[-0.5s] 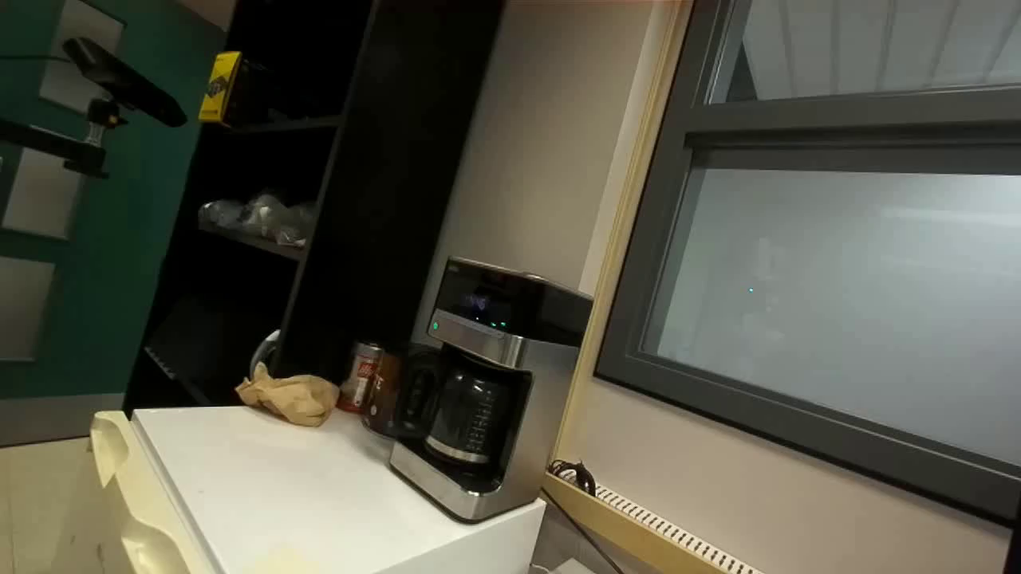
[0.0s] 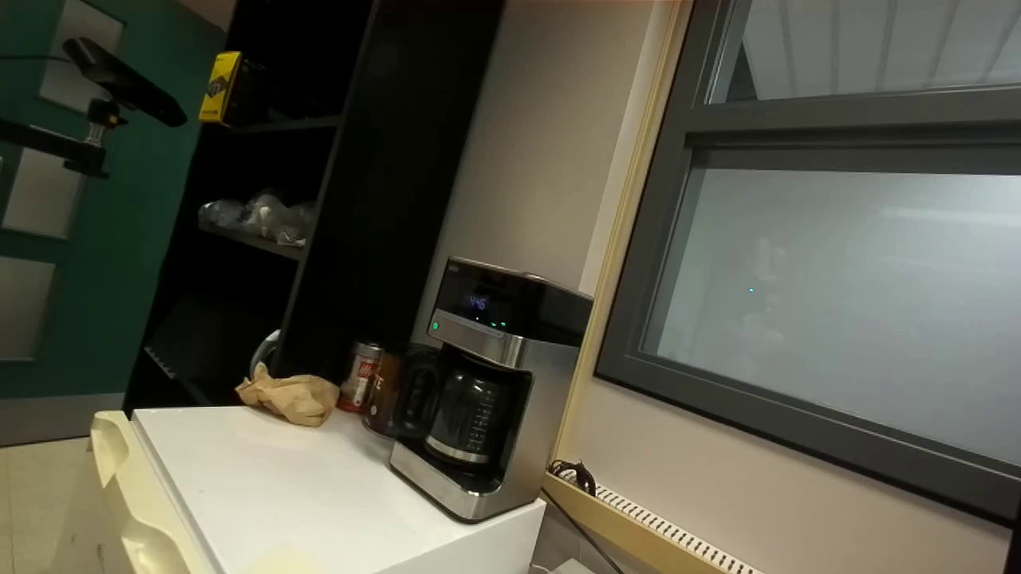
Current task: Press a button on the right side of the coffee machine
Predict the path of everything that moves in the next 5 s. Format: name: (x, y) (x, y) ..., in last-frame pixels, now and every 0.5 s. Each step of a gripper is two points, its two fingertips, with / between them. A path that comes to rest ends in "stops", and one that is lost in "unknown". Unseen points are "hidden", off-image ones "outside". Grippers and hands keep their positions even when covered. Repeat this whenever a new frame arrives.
gripper: outside outside (233, 8)/(118, 47) (386, 165)/(295, 188) (422, 251)/(394, 257) (451, 285)/(450, 286) (456, 312)/(456, 312) (461, 321)/(461, 321) (469, 328)/(468, 328) stops

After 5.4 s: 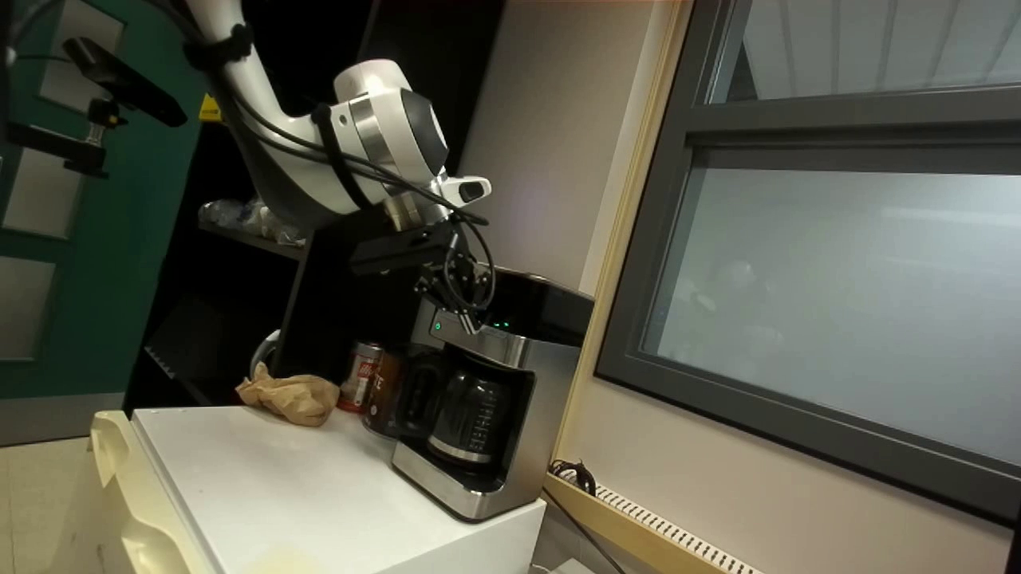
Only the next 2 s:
gripper: (476, 331)/(476, 331) (477, 329)/(476, 329) (471, 317)/(470, 317) (423, 303)/(422, 303) (384, 294)/(383, 294)

